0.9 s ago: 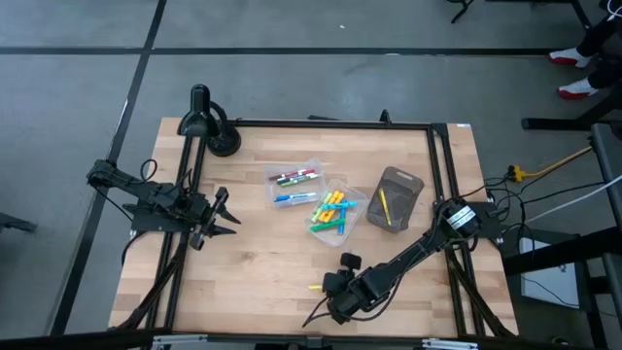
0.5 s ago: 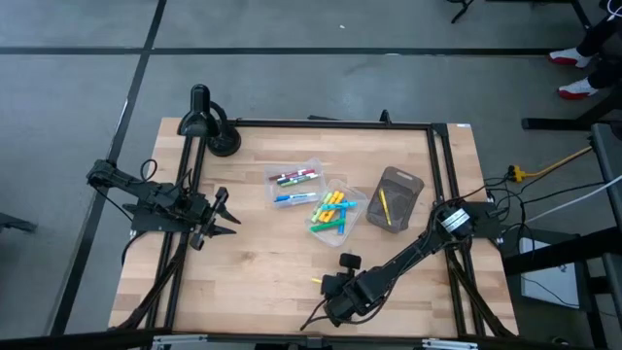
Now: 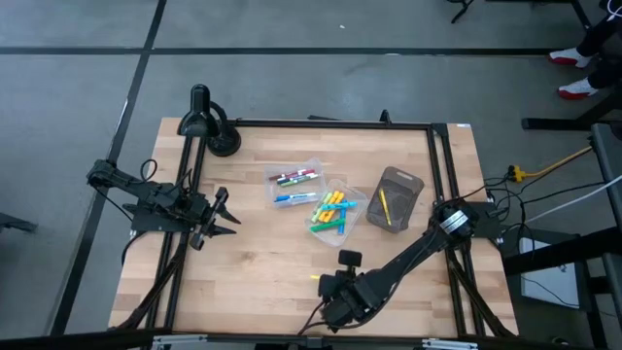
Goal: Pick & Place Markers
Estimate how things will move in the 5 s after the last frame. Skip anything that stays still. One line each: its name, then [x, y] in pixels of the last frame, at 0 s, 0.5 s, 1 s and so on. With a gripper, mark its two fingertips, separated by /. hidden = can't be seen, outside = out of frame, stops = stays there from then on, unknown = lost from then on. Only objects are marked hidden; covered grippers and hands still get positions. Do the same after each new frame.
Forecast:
yellow pencil: [331, 280] [332, 276] [331, 267] [332, 258] [342, 245] [370, 224] [395, 203] [404, 186] [409, 177] [409, 181] [409, 188]
robot's right gripper: [334, 281]/[335, 279] [336, 277]/[337, 274] [336, 265]/[337, 262] [336, 258]/[337, 255] [344, 248]/[345, 245] [380, 223]/[381, 221] [397, 209]/[399, 207] [403, 184]/[405, 183] [410, 175]/[412, 175] [405, 180]/[407, 179] [404, 187]/[405, 187]

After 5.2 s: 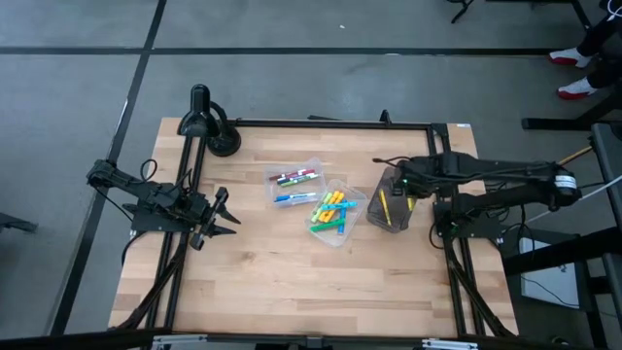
yellow pencil: [408, 191] [394, 203] stops
robot's right gripper: [406, 190]/[408, 190] [401, 193]/[401, 193] [399, 193]/[400, 193] [396, 195]/[396, 195] [362, 214]/[362, 213] [386, 234]/[385, 233] [402, 232]/[401, 231] [395, 219]/[395, 218] [387, 214]/[387, 213] stops

